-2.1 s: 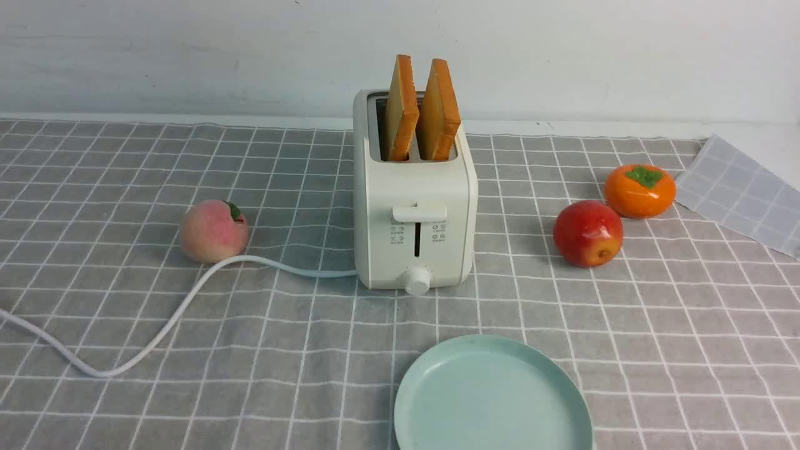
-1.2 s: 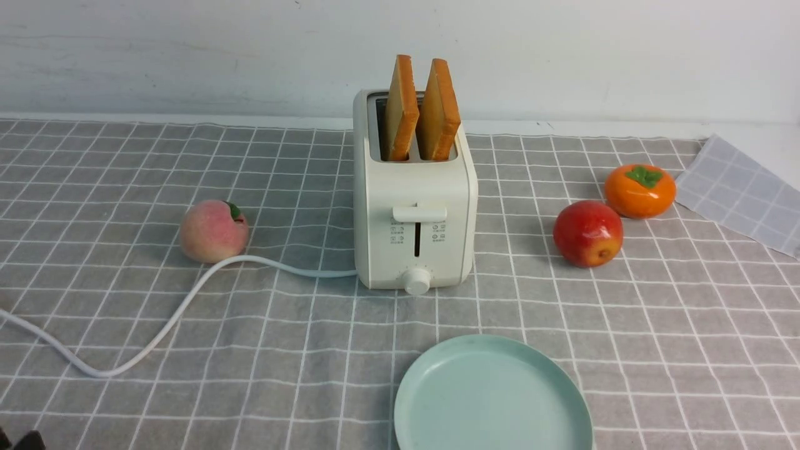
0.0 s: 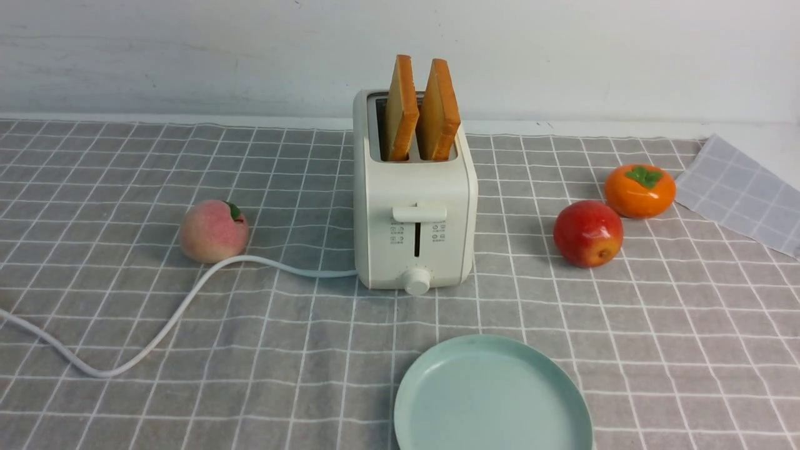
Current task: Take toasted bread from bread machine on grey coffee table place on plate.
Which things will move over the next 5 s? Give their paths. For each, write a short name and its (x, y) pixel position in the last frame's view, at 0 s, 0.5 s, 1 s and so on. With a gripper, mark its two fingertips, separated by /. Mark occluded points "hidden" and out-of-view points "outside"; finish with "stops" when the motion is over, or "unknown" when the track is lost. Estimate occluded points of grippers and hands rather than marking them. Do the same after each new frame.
toasted bread slice: (439, 116) (439, 116) (439, 116) (439, 116) (439, 116) (468, 85) (504, 45) (485, 346) (445, 411) (446, 416) (450, 420)
robot's left gripper: outside outside (28, 384)/(64, 371) (130, 365)/(159, 357) (132, 357)/(161, 349) (132, 360)/(161, 353) (131, 368)/(161, 361) (131, 329)/(160, 321) (131, 328)/(160, 320) (136, 330)/(165, 320) (176, 224)/(207, 219)
robot's right gripper: outside outside (635, 262)/(661, 268) (487, 111)/(514, 116) (433, 114)/(467, 120) (446, 99)/(458, 101) (524, 6)/(538, 5) (517, 285)/(529, 285) (485, 401)/(497, 403) (498, 329)/(539, 329) (599, 282)/(645, 263)

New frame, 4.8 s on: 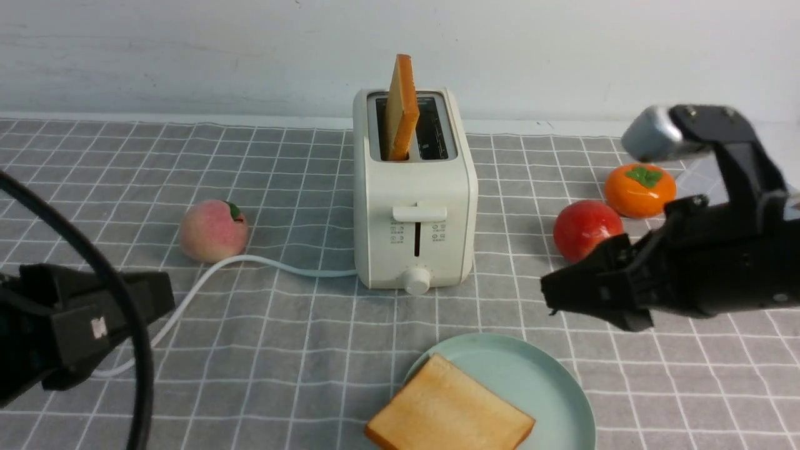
toasted bread slice: (401, 114) (401, 114) (401, 114) (407, 115) (434, 121) (505, 248) (513, 350) (498, 383) stops
robot's left gripper: (138, 300)/(168, 295) (268, 145)/(306, 136) (376, 79)/(431, 74) (394, 123)/(433, 122) outside (478, 249)/(489, 249) (483, 355)/(492, 351) (441, 315)/(500, 304) (375, 313)/(412, 317) (254, 276)/(254, 276) outside
robot's right gripper: (541, 295)/(584, 279) (675, 317)/(728, 298) (765, 321)/outside (788, 340)/outside outside (787, 282)/outside (779, 289)/outside (793, 265)/outside outside outside outside

